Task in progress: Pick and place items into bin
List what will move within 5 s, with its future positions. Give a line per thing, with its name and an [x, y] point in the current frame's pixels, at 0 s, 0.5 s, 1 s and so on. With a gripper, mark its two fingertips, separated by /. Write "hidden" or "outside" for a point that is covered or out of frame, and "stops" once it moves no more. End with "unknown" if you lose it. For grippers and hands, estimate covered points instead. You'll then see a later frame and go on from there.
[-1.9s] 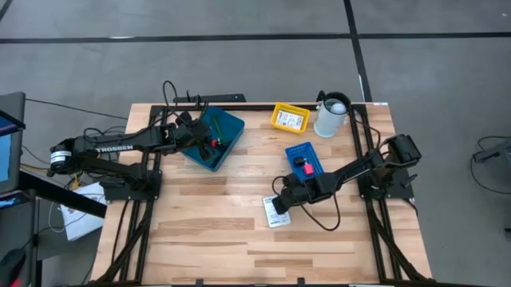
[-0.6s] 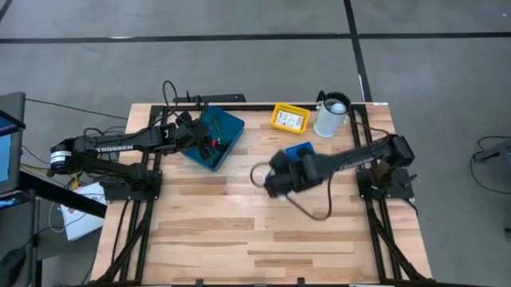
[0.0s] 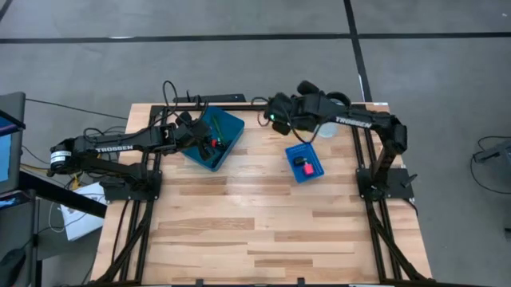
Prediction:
robot's right gripper: [291, 102]/[291, 102] [287, 98]/[287, 98] [289, 98]/[289, 98] [289, 103]/[289, 103] [286, 107]/[287, 105] [285, 108]/[285, 105] [297, 128]/[298, 125] [305, 171]/[306, 168] [328, 167]/[329, 163] [345, 223]/[342, 220] [343, 179]/[342, 176]

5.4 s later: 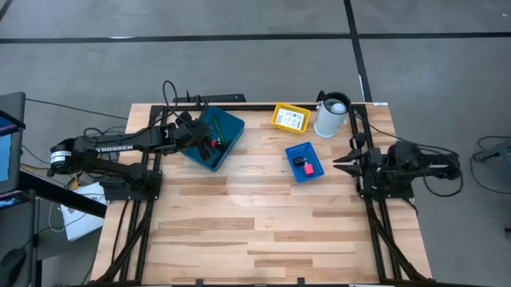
robot's left gripper: [208, 131]/[211, 136] [207, 131]/[211, 136] [208, 131]/[211, 137] [208, 132]/[211, 137] [208, 132]/[211, 137] [208, 132]/[211, 137] [208, 132]/[211, 137] [207, 131]/[211, 136] [198, 120]/[202, 124] [196, 127]/[199, 132] [188, 135]/[191, 141]
robot's right gripper: [335, 165]/[334, 162] [322, 158]/[323, 155] [319, 150]/[320, 147] [316, 150]/[317, 148] [315, 154]/[315, 152] [323, 158]/[323, 155] [326, 154]/[325, 151] stops

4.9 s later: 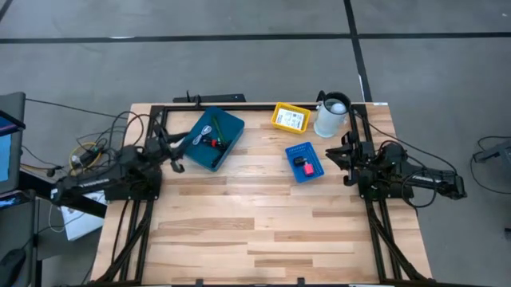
robot's left gripper: [190, 134]/[193, 140] [190, 138]/[193, 145] [196, 145]/[198, 151] stops

